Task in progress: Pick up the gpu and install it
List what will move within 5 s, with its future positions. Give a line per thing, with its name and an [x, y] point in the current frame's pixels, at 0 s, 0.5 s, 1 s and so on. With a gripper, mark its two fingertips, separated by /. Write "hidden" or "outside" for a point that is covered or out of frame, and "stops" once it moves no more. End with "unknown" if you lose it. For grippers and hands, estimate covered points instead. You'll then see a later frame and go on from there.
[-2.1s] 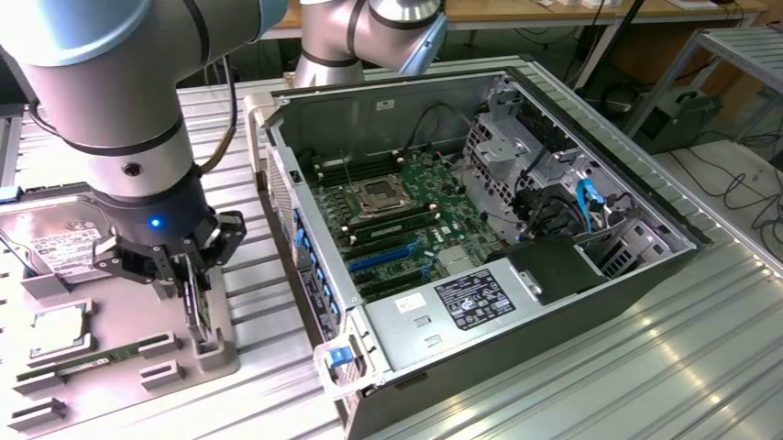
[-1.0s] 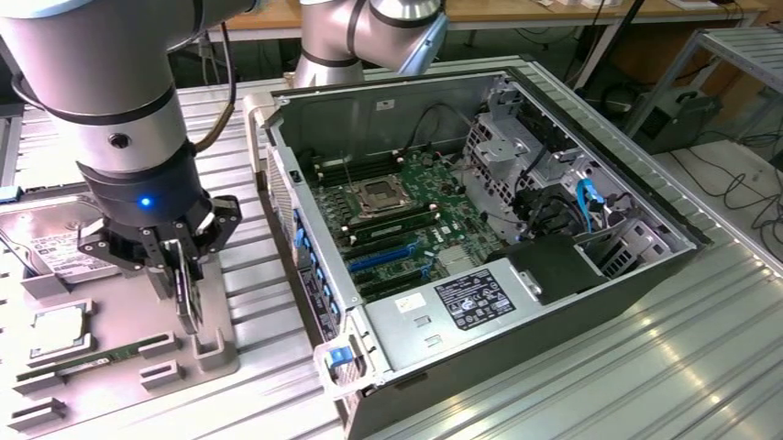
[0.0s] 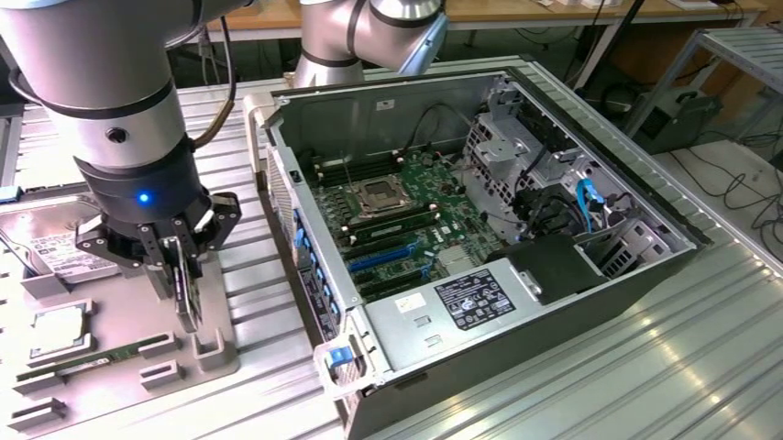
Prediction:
graphics card: [186, 285] [185, 283] [185, 281] [184, 279] [183, 277] [181, 274] [180, 272] [179, 271] stops
gripper: [196, 273]/[178, 277] [195, 271]/[177, 276] [195, 270]/[176, 274] [194, 268]/[175, 272] [193, 265]/[174, 270] [192, 263]/[173, 267] [191, 261]/[173, 266] [191, 260]/[172, 264] stops

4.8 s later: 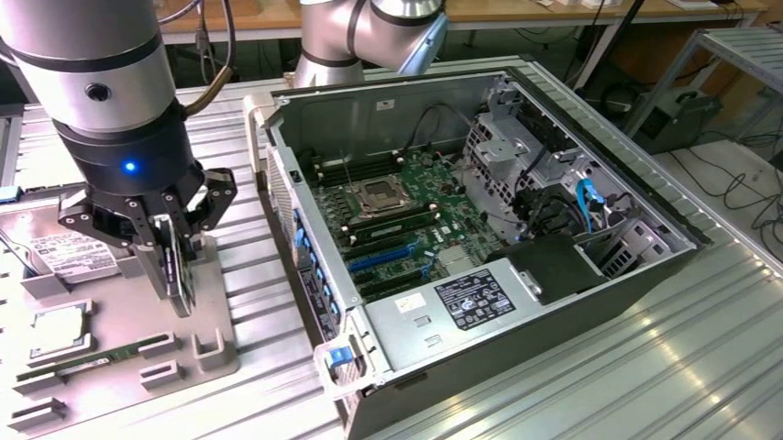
graphics card: [177, 266] [177, 266] [177, 264] [176, 262] [175, 260] [174, 258] [173, 256] [172, 253] [171, 252] stops
gripper: [189, 256]/[170, 260] [189, 254]/[170, 259] [189, 253]/[169, 258] [188, 252]/[169, 256] [187, 249]/[168, 254] [186, 247]/[167, 251] [185, 245]/[165, 249] [184, 243]/[165, 247] stops

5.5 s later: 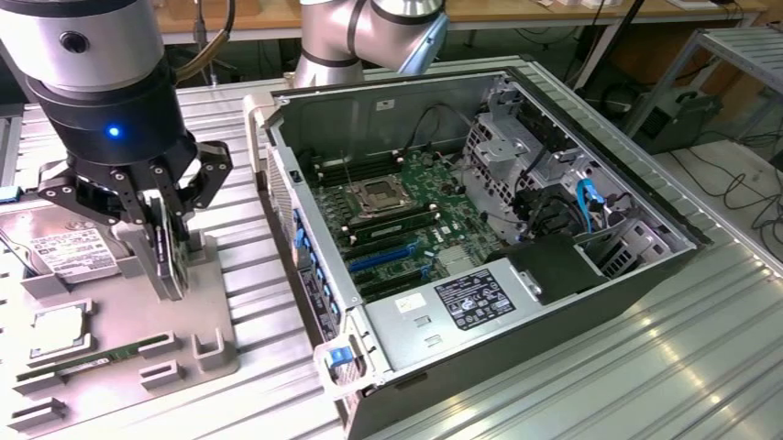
graphics card: [169, 246] [168, 243] [167, 241] [166, 239] [166, 237] [165, 235] [164, 233] [164, 231] [163, 229] stops
gripper: [182, 236]/[162, 240] [181, 234]/[161, 238] [180, 232]/[160, 236] [180, 230]/[159, 234] [179, 228]/[158, 232] [178, 226]/[157, 230] [177, 224]/[156, 228] [177, 222]/[155, 226] [176, 220]/[154, 224] stops

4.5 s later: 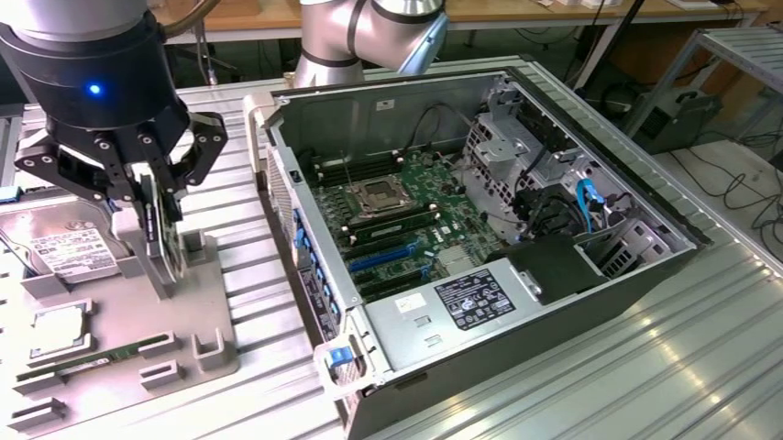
graphics card: [161, 225] [161, 223] [160, 221] [159, 218] [158, 215] [157, 212] [156, 209] [154, 207] [153, 204] stops
gripper: [175, 217]/[153, 221] [174, 215]/[152, 219] [173, 213]/[151, 218] [172, 211]/[150, 215] [172, 209]/[150, 214] [171, 206]/[148, 210] [169, 202]/[146, 206] [168, 200]/[145, 204] [167, 198]/[144, 202] stops

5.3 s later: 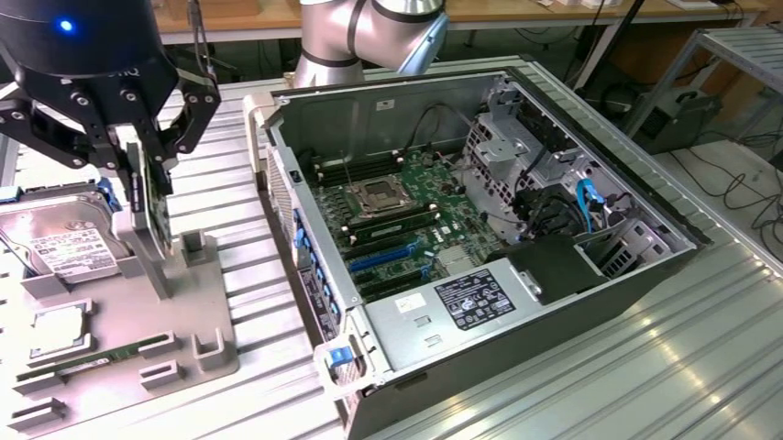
graphics card: [150, 198] [149, 195] [148, 193] [147, 190] [145, 187] [144, 185] [142, 182] [140, 179] [137, 174] [135, 169] [133, 165]
gripper: [165, 191]/[141, 195] [164, 189]/[140, 193] [163, 187]/[139, 191] [162, 184]/[138, 188] [161, 181]/[136, 185] [159, 177]/[135, 181] [158, 173]/[133, 177] [157, 170]/[132, 174] [155, 166]/[130, 170] [153, 161]/[127, 165] [152, 158]/[126, 161]

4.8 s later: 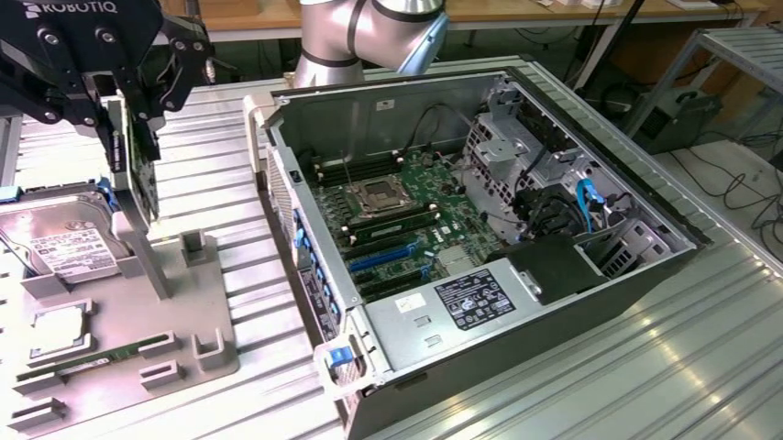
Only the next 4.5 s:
graphics card: [133, 165] [133, 165] [137, 164] [142, 161] [148, 160] [154, 158] [159, 156] [165, 154] [168, 153] [171, 153]
gripper: [152, 158]/[126, 162] [152, 158]/[126, 161] [156, 157]/[129, 161] [160, 156]/[134, 160] [166, 155]/[140, 159] [173, 154]/[148, 158] [179, 153]/[154, 157] [184, 152]/[159, 156] stops

